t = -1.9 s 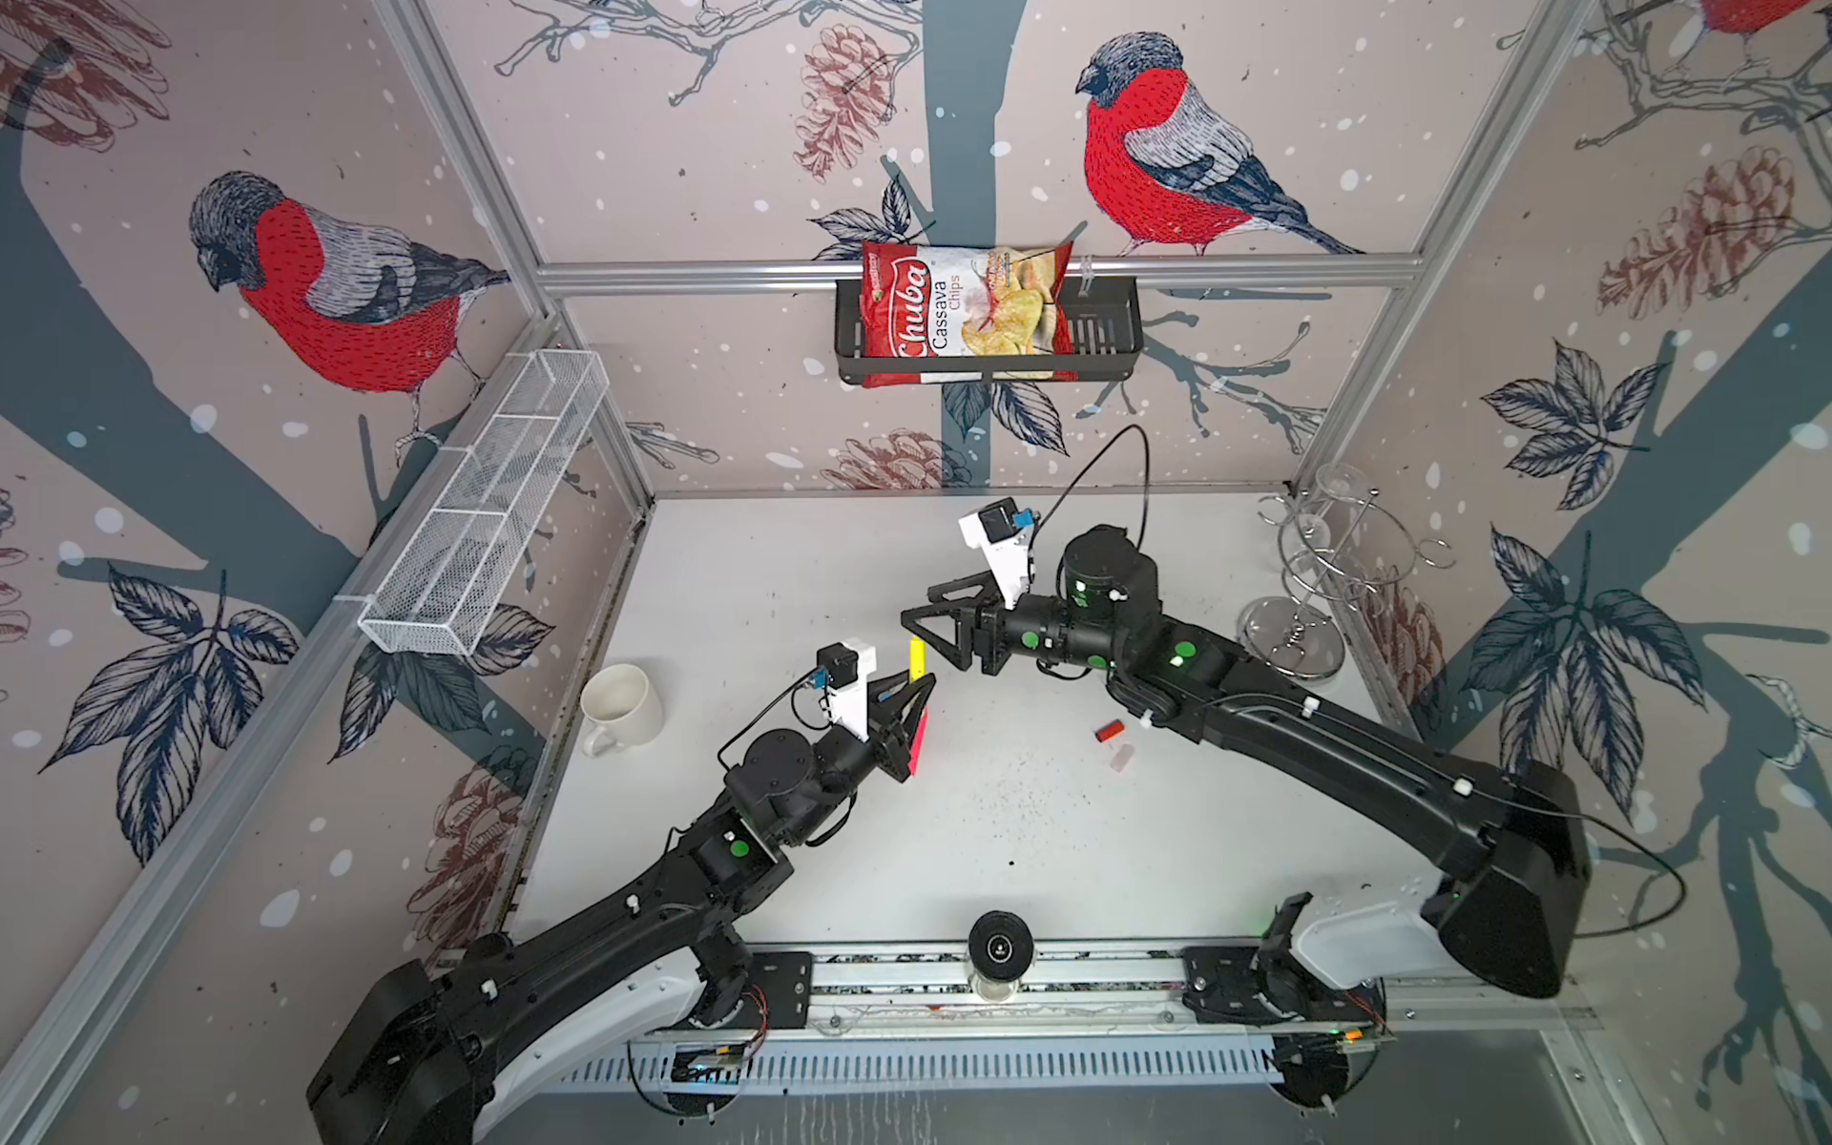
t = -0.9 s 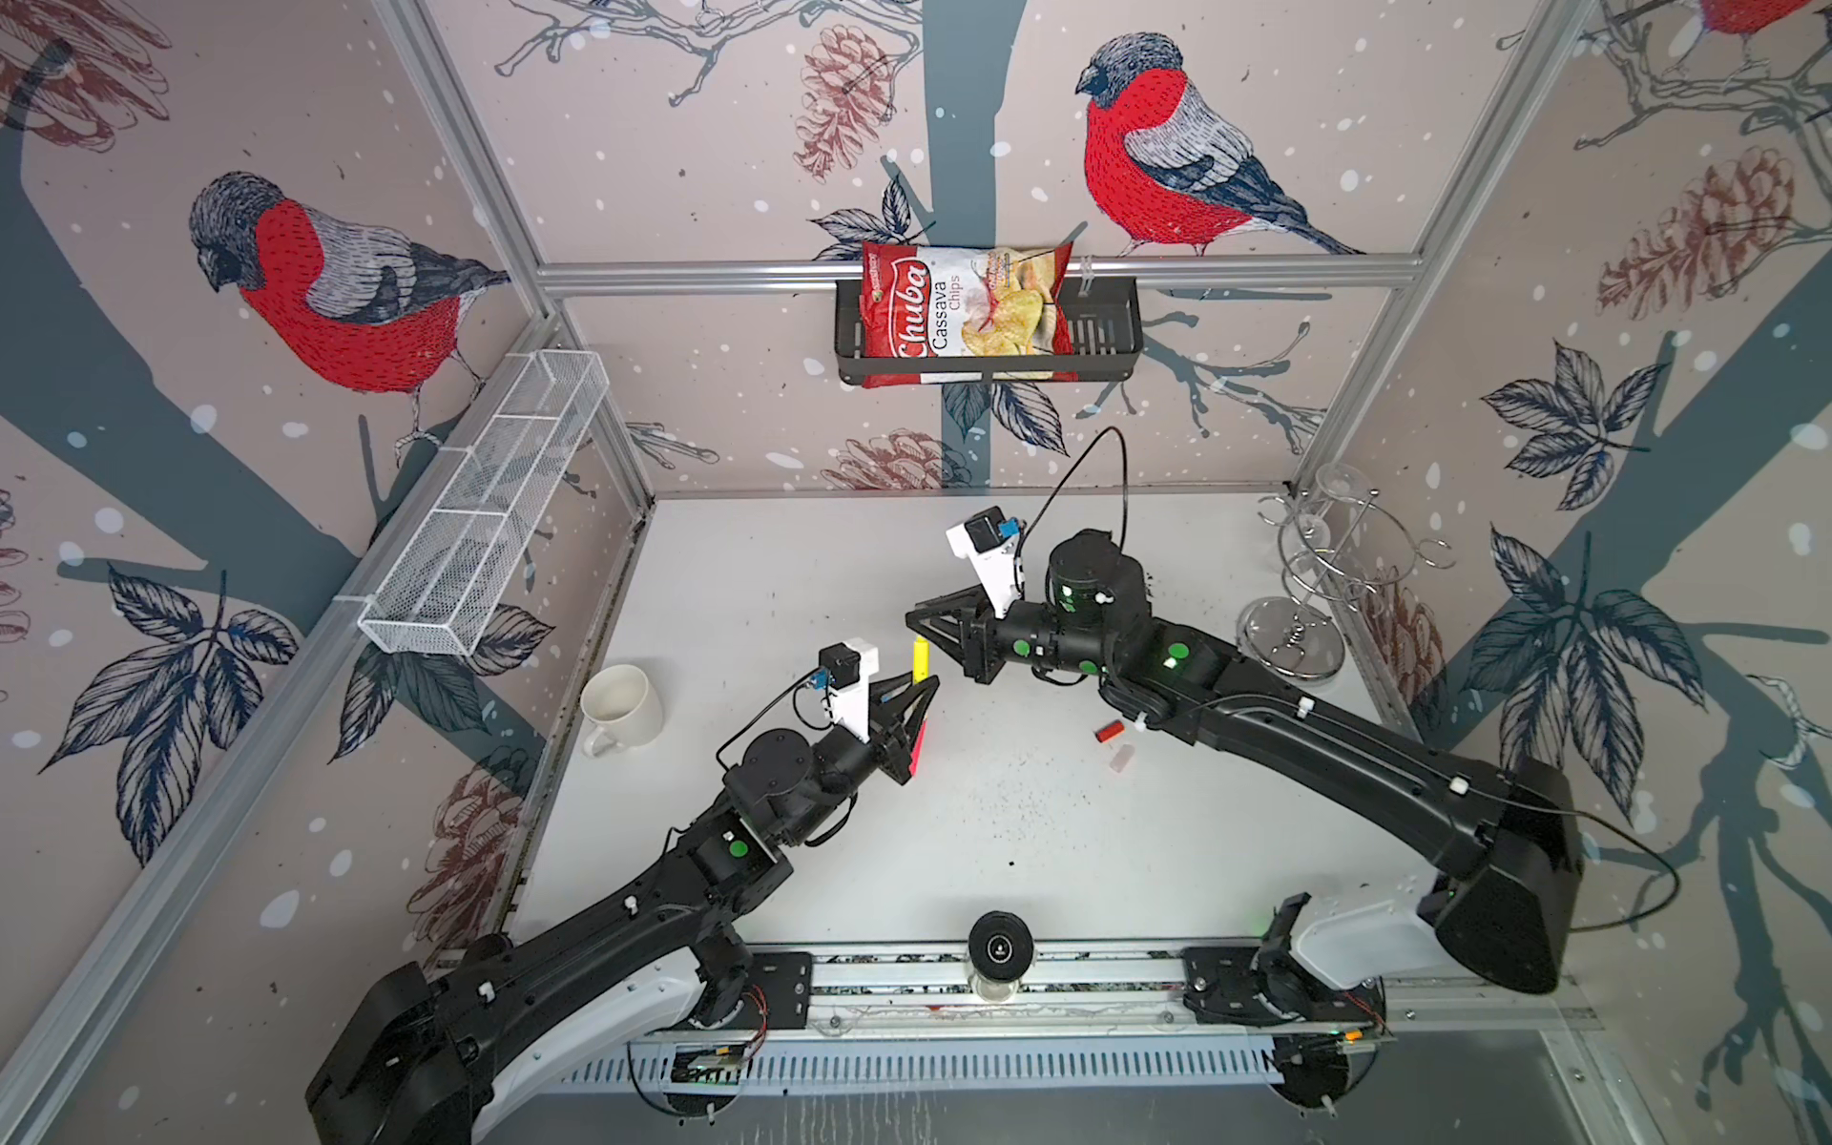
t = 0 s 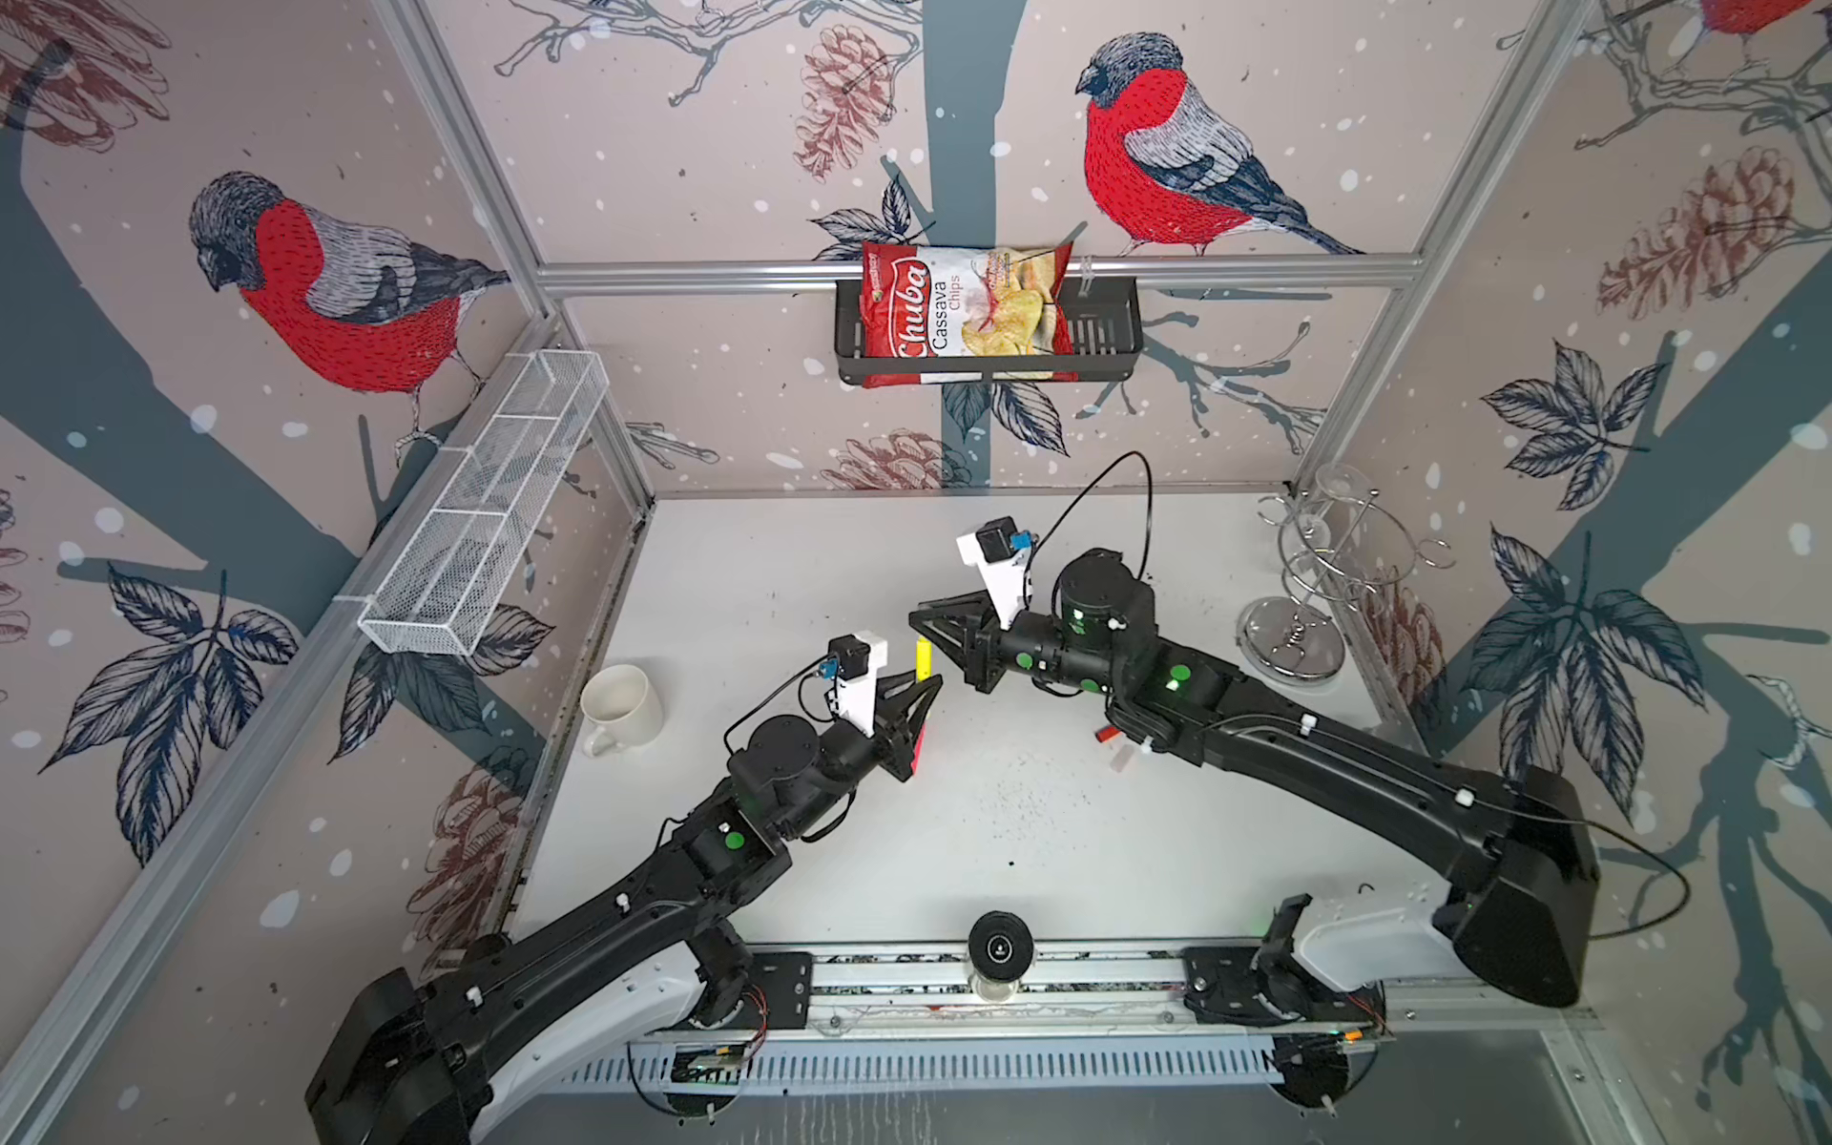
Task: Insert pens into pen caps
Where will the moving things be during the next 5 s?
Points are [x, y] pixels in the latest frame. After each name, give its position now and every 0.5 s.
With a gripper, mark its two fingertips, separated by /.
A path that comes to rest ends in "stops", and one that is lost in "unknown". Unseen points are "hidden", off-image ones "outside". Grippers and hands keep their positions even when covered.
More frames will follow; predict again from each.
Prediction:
yellow highlighter pen: [922, 664] [922, 664] [963, 640] [1025, 607] [1059, 594] [1077, 592] [1095, 590] stops
robot's left gripper: [931, 672]/[940, 677] [928, 672]/[938, 678] [928, 655]/[964, 680] [913, 661]/[952, 683] [906, 666]/[946, 686] [907, 668]/[947, 688] [905, 665]/[944, 684] [902, 661]/[943, 680] [909, 666]/[949, 683] [918, 687]/[957, 702] [928, 713]/[957, 722]
robot's right gripper: [910, 622]/[916, 616] [906, 625]/[912, 619] [955, 589]/[962, 586] [1044, 553]/[1051, 555] [1048, 555]/[1056, 556] [1076, 555]/[1083, 557] [1098, 561]/[1108, 565] [1099, 553]/[1119, 561] [1095, 549]/[1118, 556] [1089, 569]/[1116, 576] [1093, 606]/[1117, 612]

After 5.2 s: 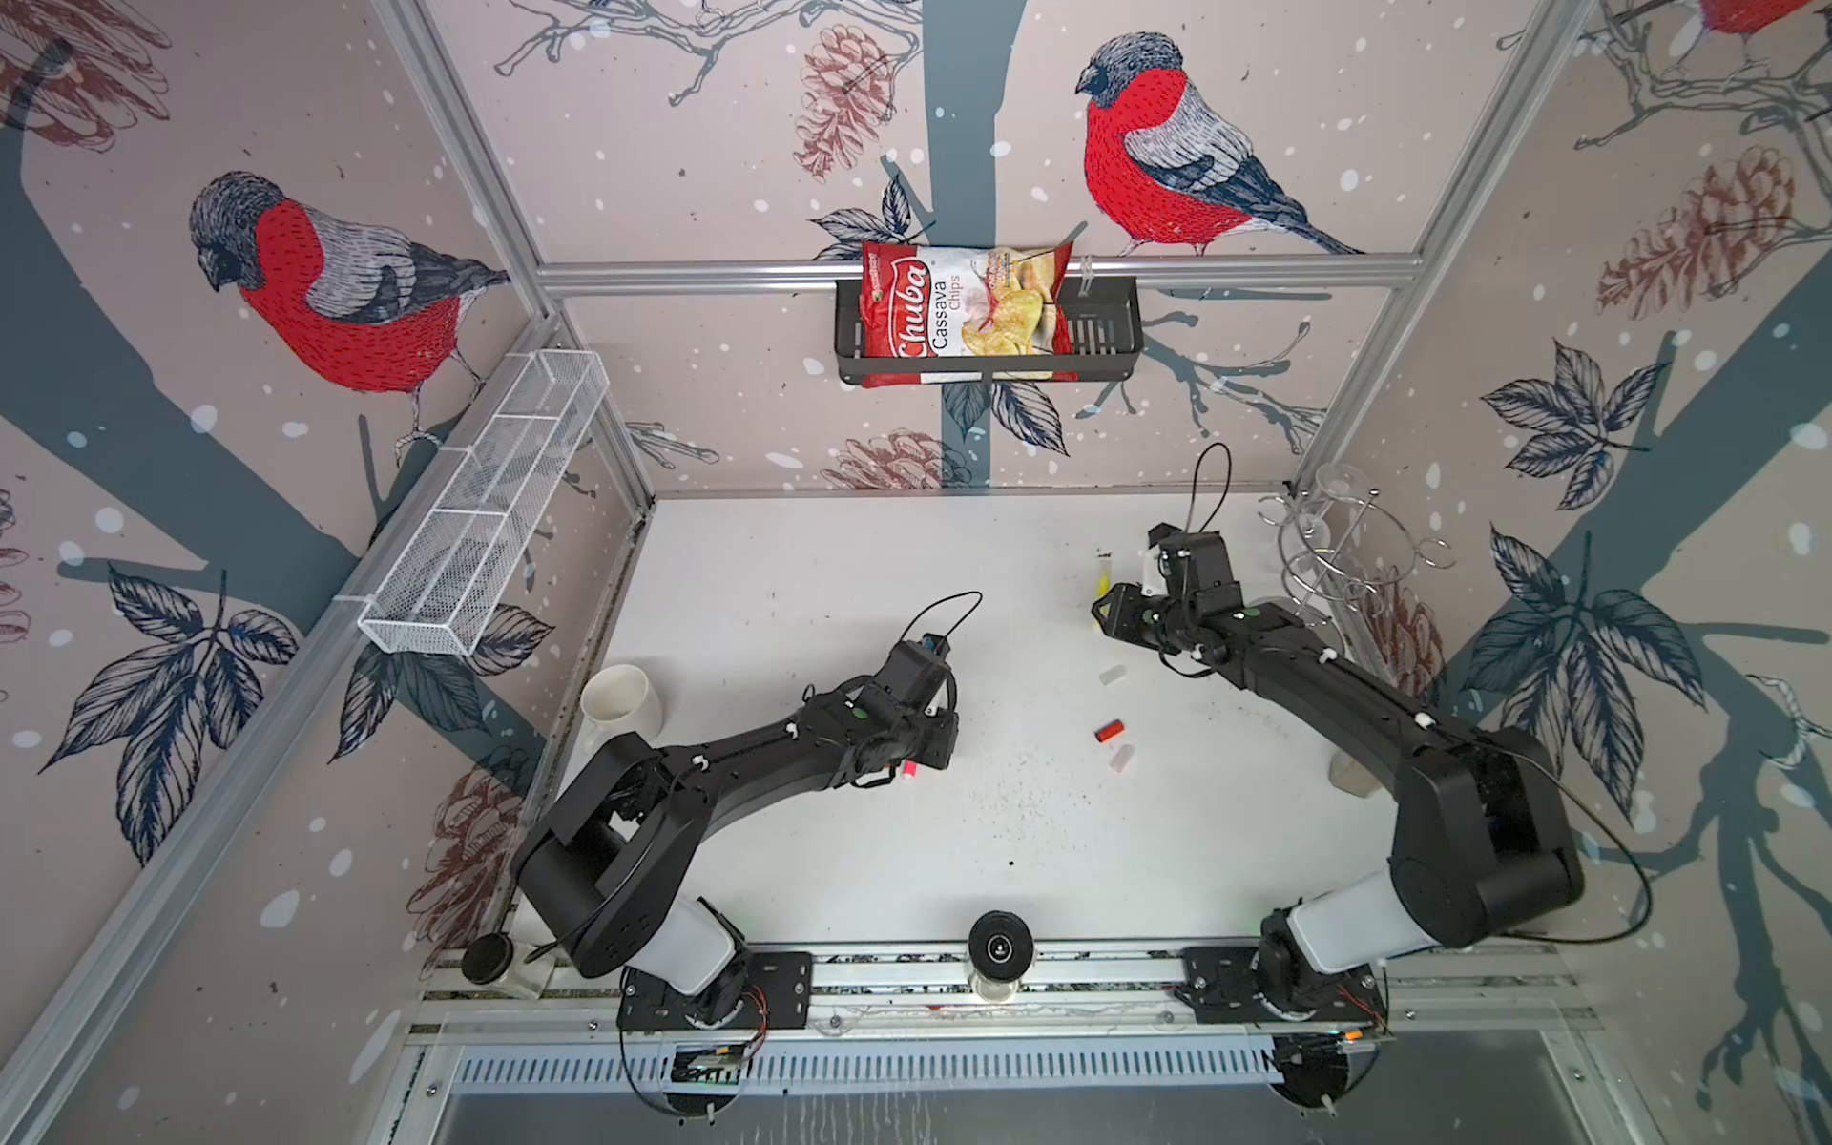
pink highlighter pen: [919, 739] [919, 739] hidden hidden hidden [959, 704] [956, 690] stops
robot's left gripper: [930, 727]/[955, 735] [916, 737]/[942, 744] [908, 739]/[936, 746] [910, 751]/[931, 757] [927, 754]/[934, 757] [946, 728]/[954, 731] [953, 702]/[960, 705] [959, 699]/[967, 703] stops
robot's right gripper: [1093, 609]/[1115, 615] [1090, 616]/[1114, 623] [1092, 620]/[1116, 627] [1096, 619]/[1120, 626] [1106, 617]/[1130, 625] [1073, 644]/[1099, 649] [1002, 671]/[1023, 664] [959, 689]/[977, 677] [955, 681]/[964, 675] stops

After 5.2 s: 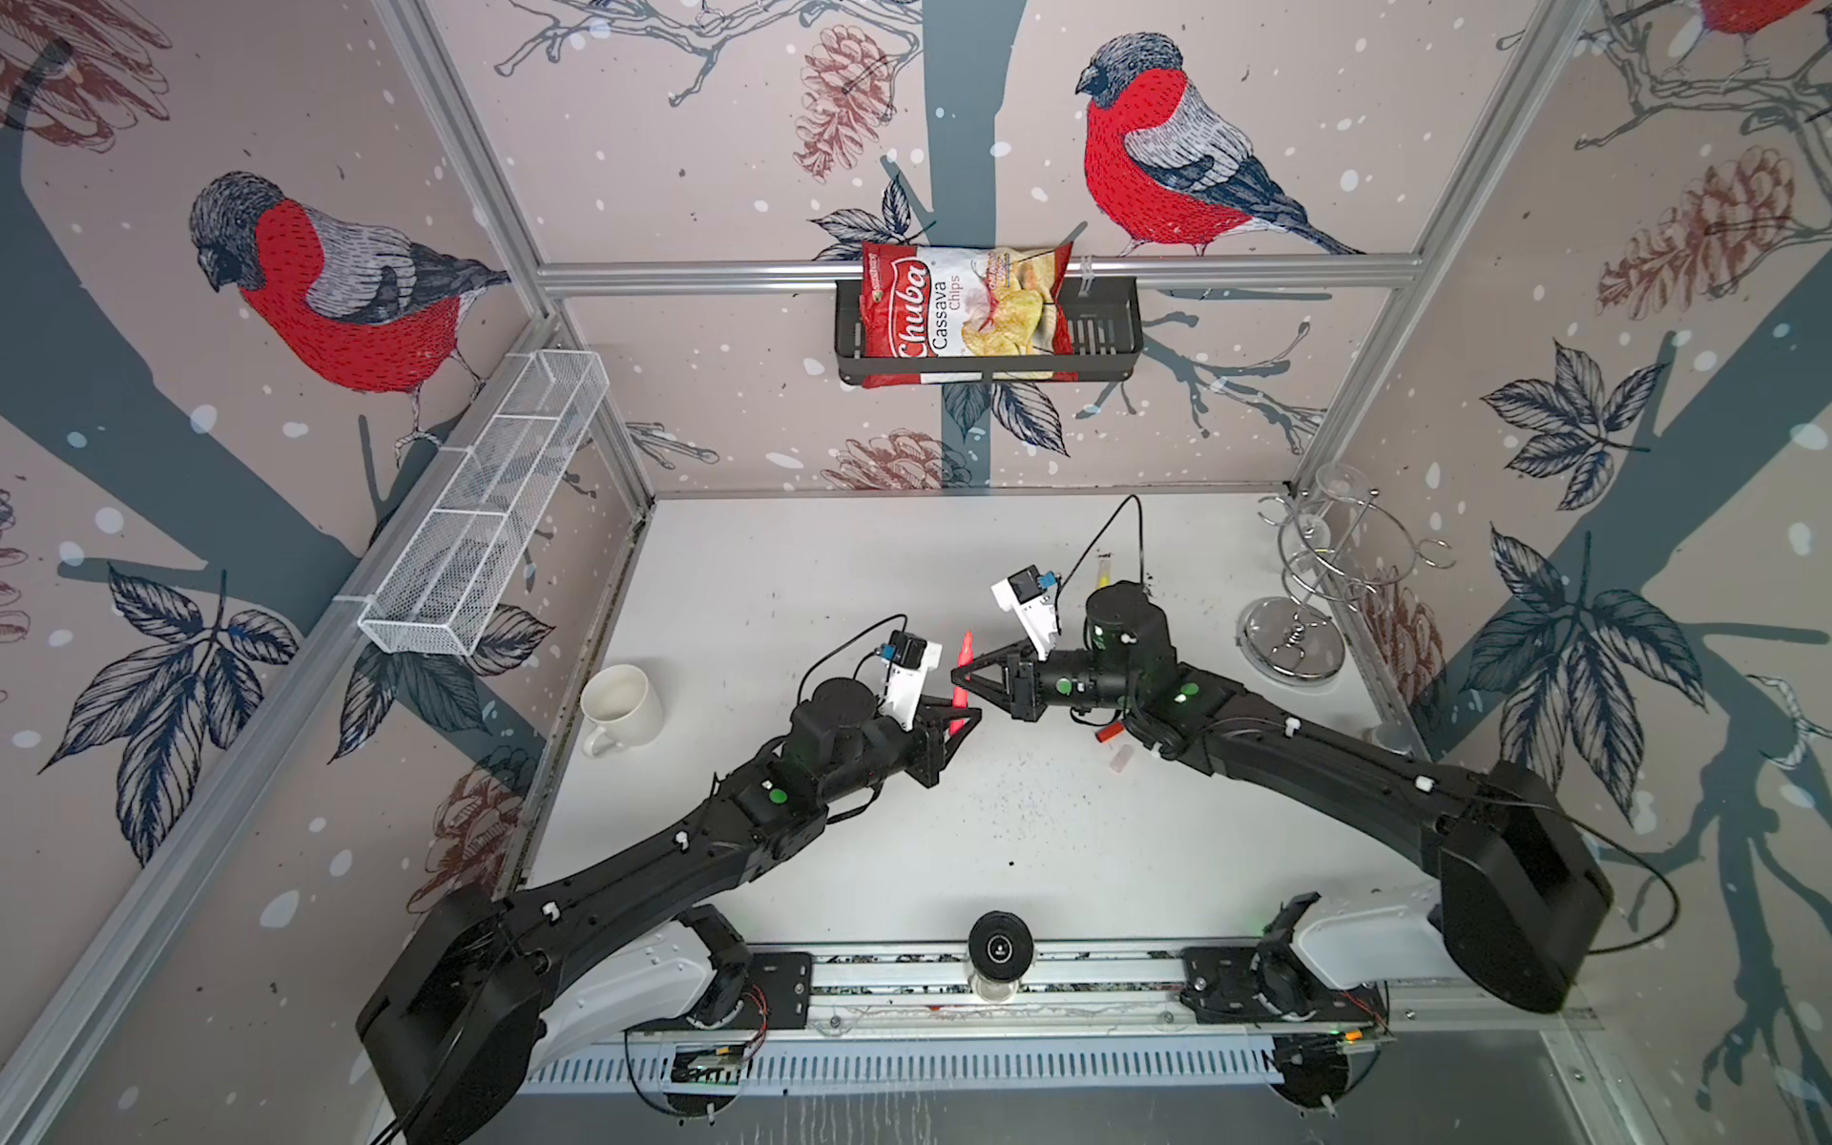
pink highlighter pen: [959, 687] [955, 687] [951, 686] [937, 681] [929, 679] stops
robot's left gripper: [969, 708]/[981, 715] [968, 706]/[976, 711] [967, 701]/[976, 706] [948, 696]/[958, 701] [938, 693]/[948, 698] stops
robot's right gripper: [953, 676]/[957, 672] [945, 683]/[949, 679] [943, 683]/[958, 671] [1037, 620]/[1064, 620] [1103, 644]/[1140, 670] [1108, 715]/[1142, 741] [1112, 741]/[1141, 763] [1109, 742]/[1128, 754] [1114, 751]/[1129, 758] stops

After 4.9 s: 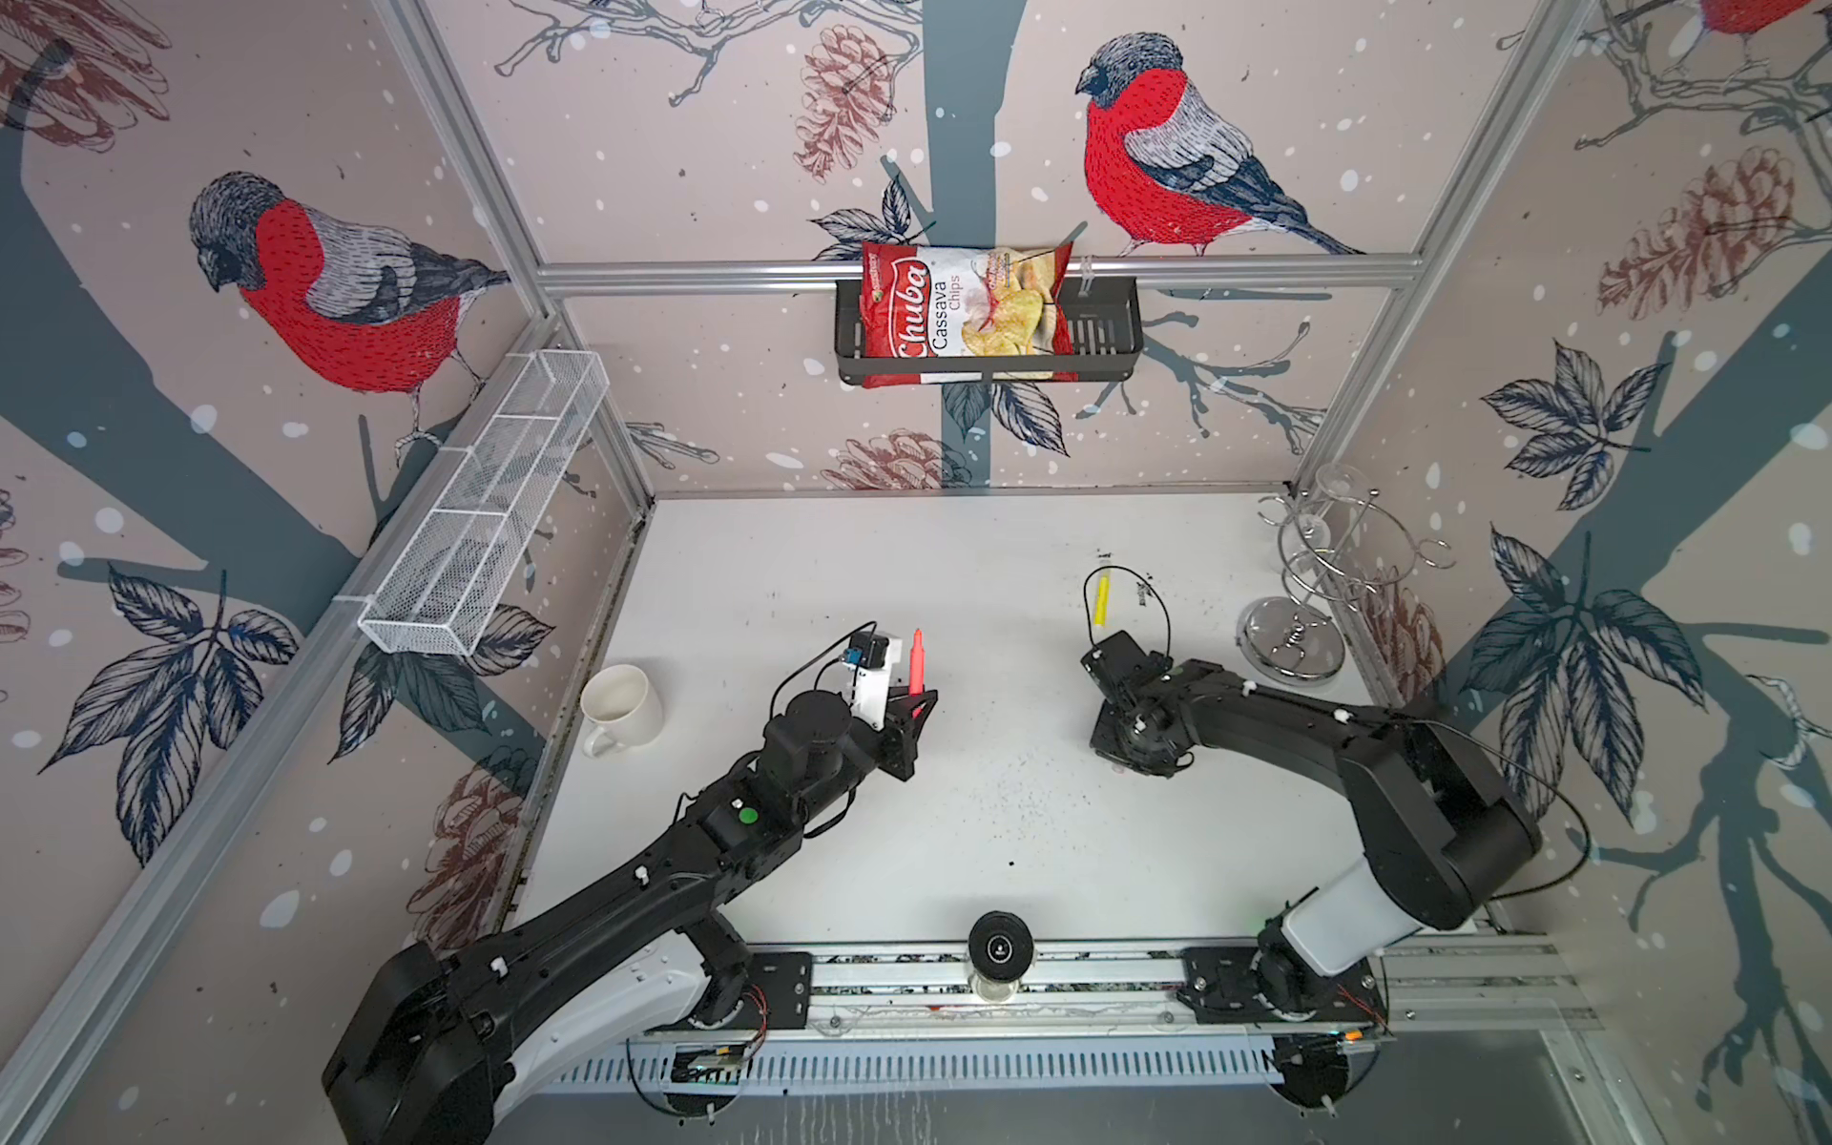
pink highlighter pen: [916, 676] [919, 678] [946, 684] [973, 690] [990, 693] [994, 692] [996, 689] [997, 689] [1000, 696] stops
translucent pink pen cap: hidden hidden hidden [1053, 610] [1025, 619] [1011, 623] [1006, 628] [1003, 633] [1008, 645] [1008, 648] [996, 656]
robot's left gripper: [925, 690]/[935, 694] [927, 692]/[937, 697] [951, 699]/[960, 705] [985, 709]/[993, 716] [1002, 716]/[1009, 723] [1005, 714]/[1012, 722] [1006, 714]/[1013, 721] [1006, 713]/[1013, 720] [1015, 715]/[1021, 722] stops
robot's right gripper: [1119, 756]/[1130, 761] [1113, 731]/[1121, 734] [1085, 638]/[1091, 641] [1051, 596]/[1056, 598] [1022, 605]/[1026, 605] [1009, 609]/[1013, 608] [1002, 613]/[1006, 612] [998, 623]/[1002, 621] [1004, 632]/[1007, 629] [1001, 636]/[1004, 632] [989, 647]/[990, 642]

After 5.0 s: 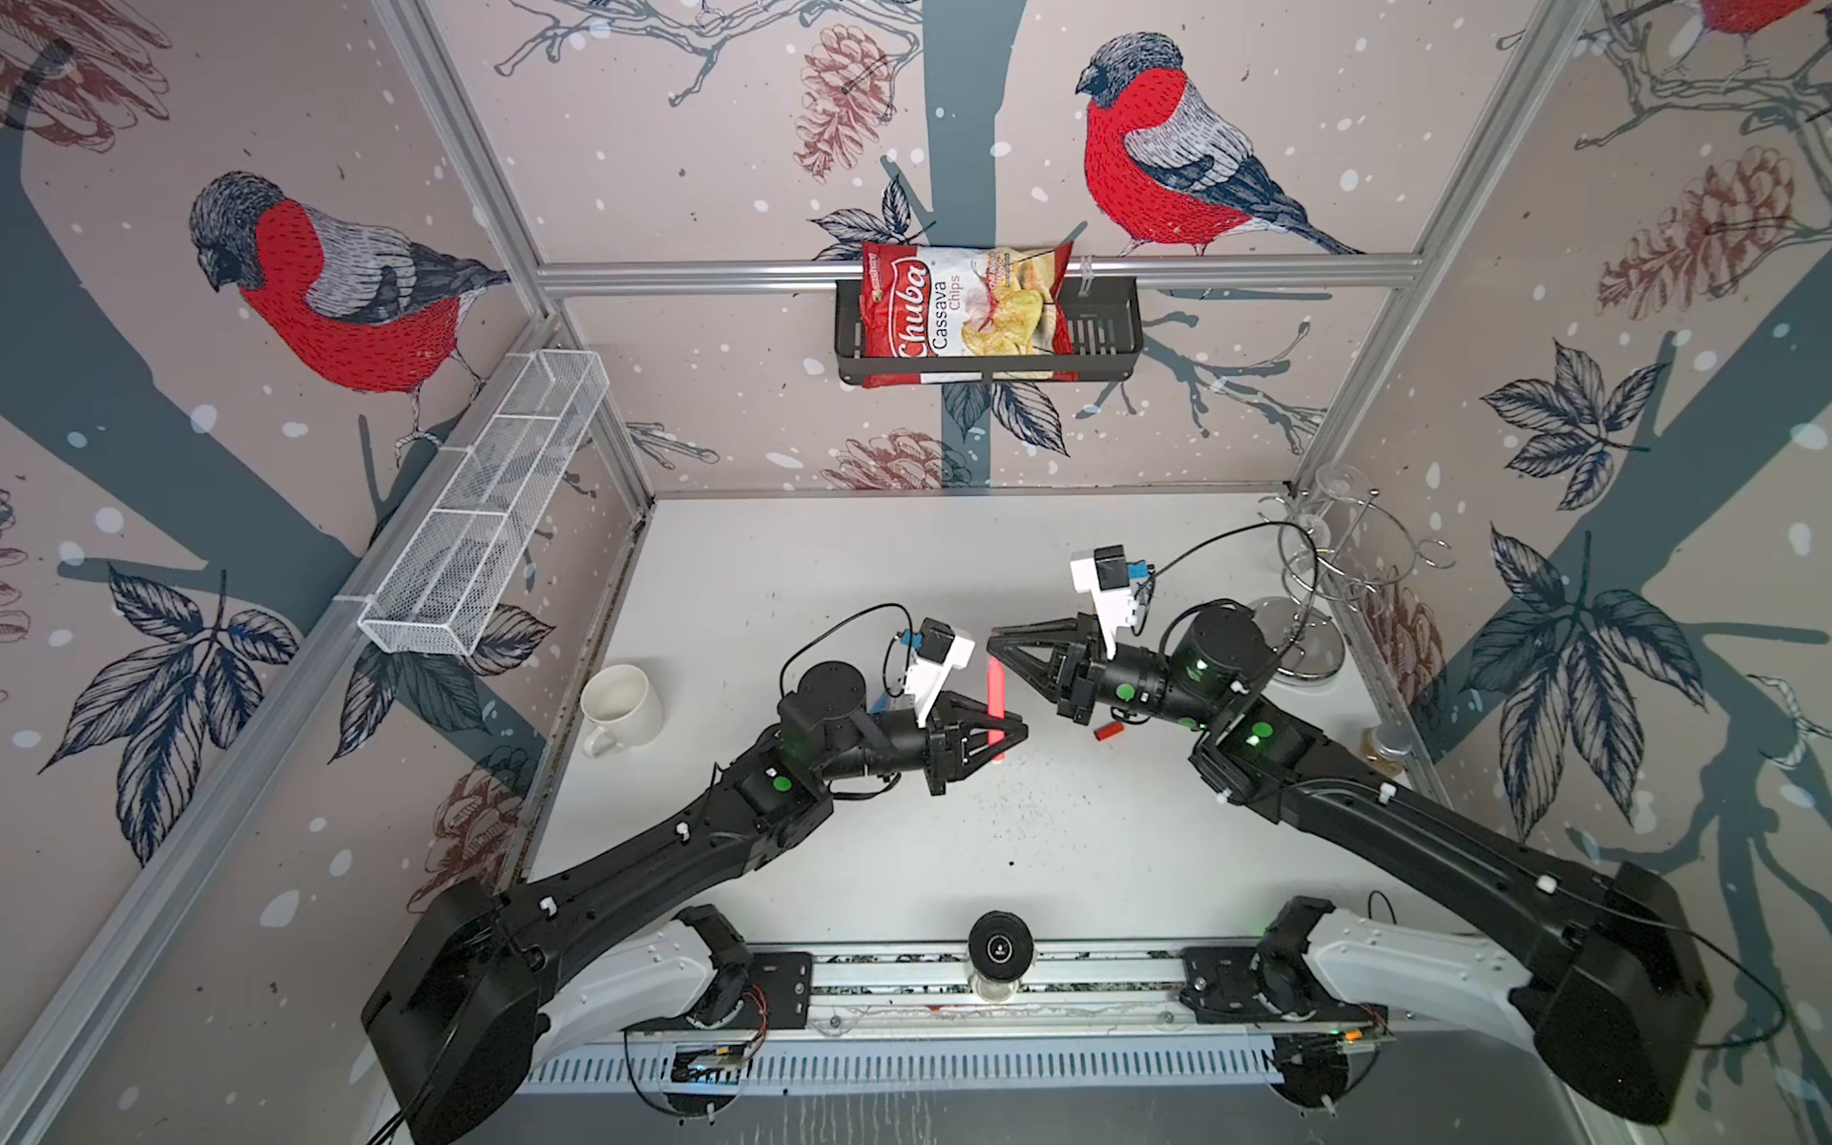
pink highlighter pen: [996, 704] [987, 709] [981, 713] [974, 718] [968, 697] [957, 662] [955, 660] [961, 667] [963, 667] [966, 667] [1005, 640]
translucent pink pen cap: [996, 656] [995, 660] [991, 664] [983, 669] [974, 646] [956, 608] [954, 607] [964, 615] [966, 615] [969, 615] [1017, 590]
robot's left gripper: [1021, 720]/[1025, 727] [1001, 720]/[1004, 727] [998, 722]/[1002, 729] [994, 726]/[998, 731] [995, 715]/[998, 722] [980, 674]/[985, 682] [972, 668]/[978, 676] [980, 677]/[987, 685] [979, 678]/[987, 685] [981, 679]/[988, 687] [954, 666]/[977, 684]
robot's right gripper: [989, 646]/[990, 641] [994, 652]/[996, 647] [984, 658]/[986, 653] [973, 667]/[977, 662] [979, 652]/[983, 647] [1018, 664]/[1029, 635] [991, 649]/[1008, 623] [944, 654]/[966, 630] [935, 662]/[948, 650] [941, 661]/[948, 655] [985, 622]/[993, 619]

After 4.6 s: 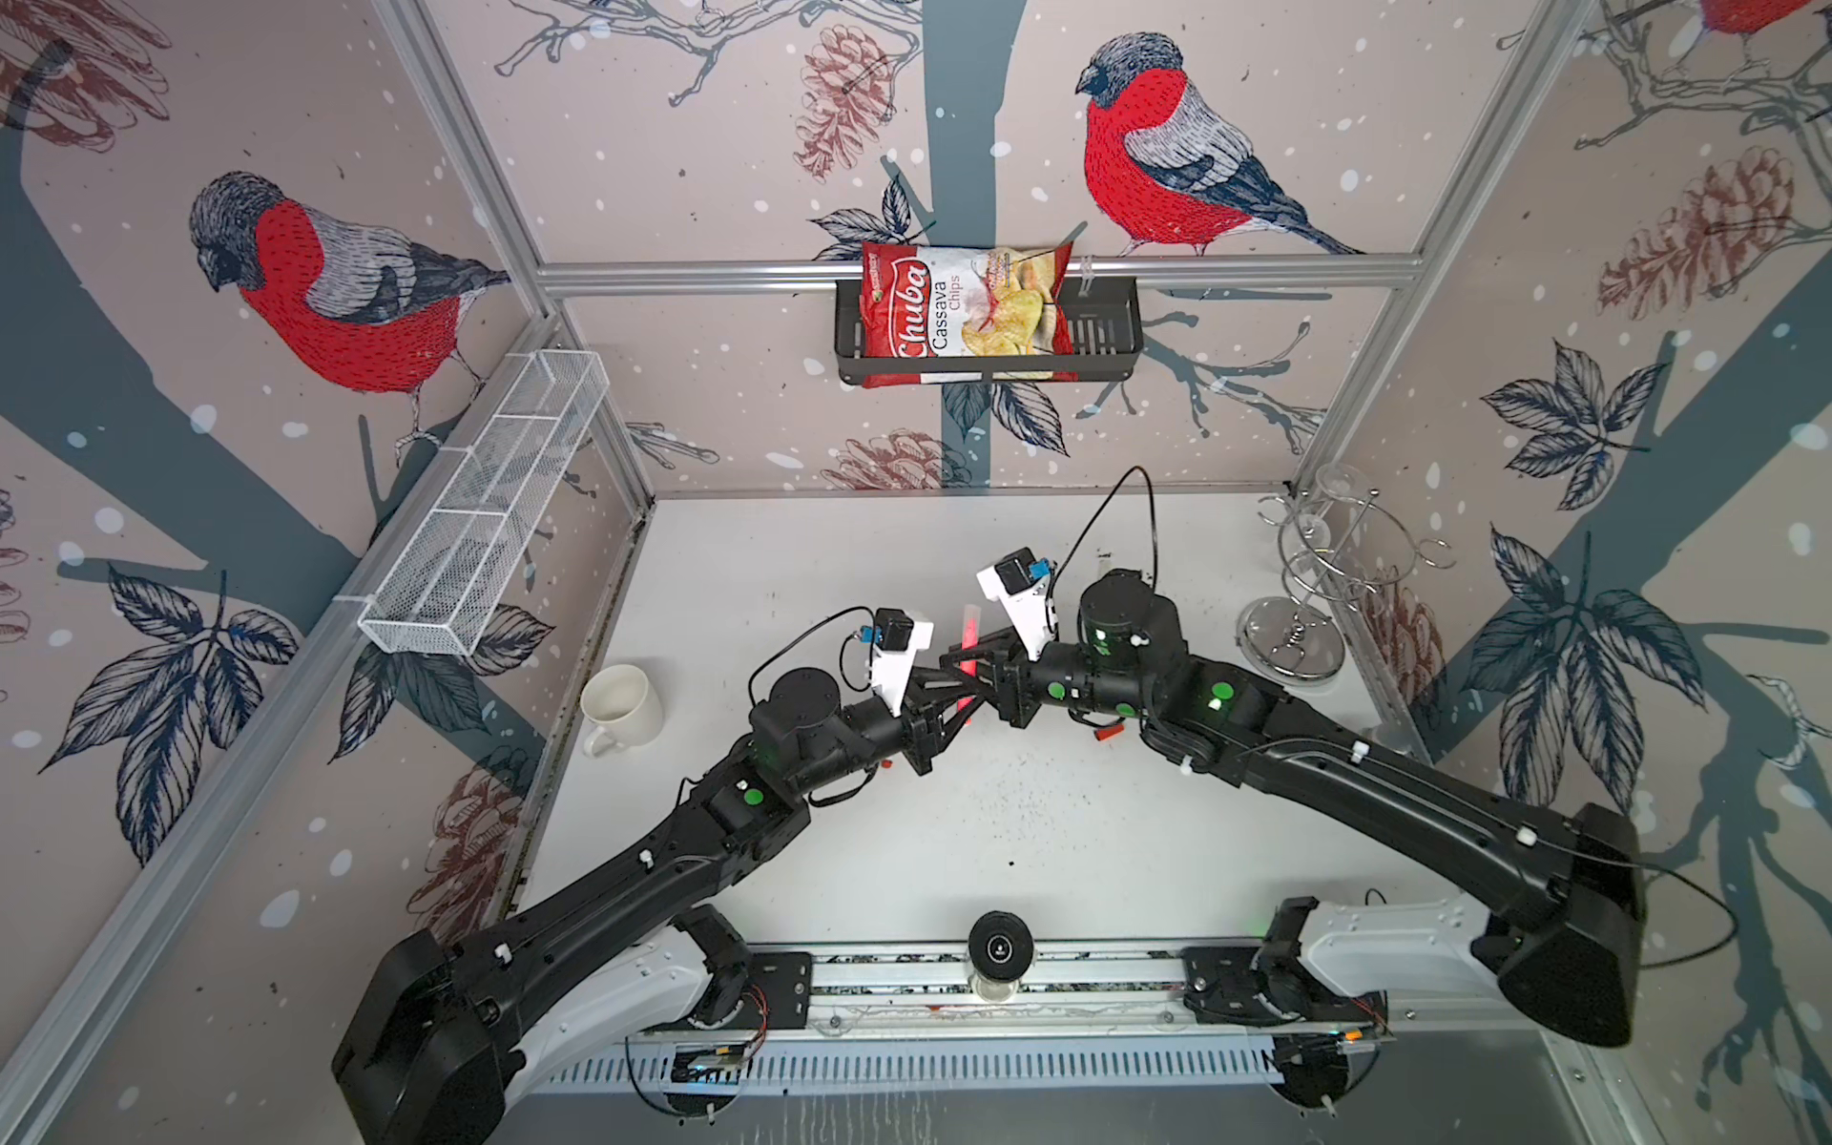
pink highlighter pen: [967, 667] [1019, 630] [1050, 618] [1066, 605] [1068, 601] [1076, 598] [1084, 594] [1091, 590] [1096, 587] [1080, 588] [1056, 590]
translucent pink pen cap: [970, 615] [1033, 581] [1065, 575] [1081, 562] [1082, 558] hidden hidden hidden hidden hidden [1065, 561]
robot's left gripper: [977, 676]/[989, 687] [950, 666]/[973, 682] [939, 663]/[964, 678] [929, 662]/[955, 677] [924, 665]/[950, 679] [916, 671]/[943, 685] [916, 670]/[943, 684] [910, 669]/[936, 684] stops
robot's right gripper: [944, 660]/[951, 653] [1002, 611]/[1011, 608] [1034, 599]/[1043, 599] [1055, 588]/[1064, 590] [1051, 588]/[1061, 590] [1048, 593]/[1058, 595] [1068, 587]/[1077, 589] [1076, 582]/[1085, 585] [1087, 580]/[1096, 582] stops

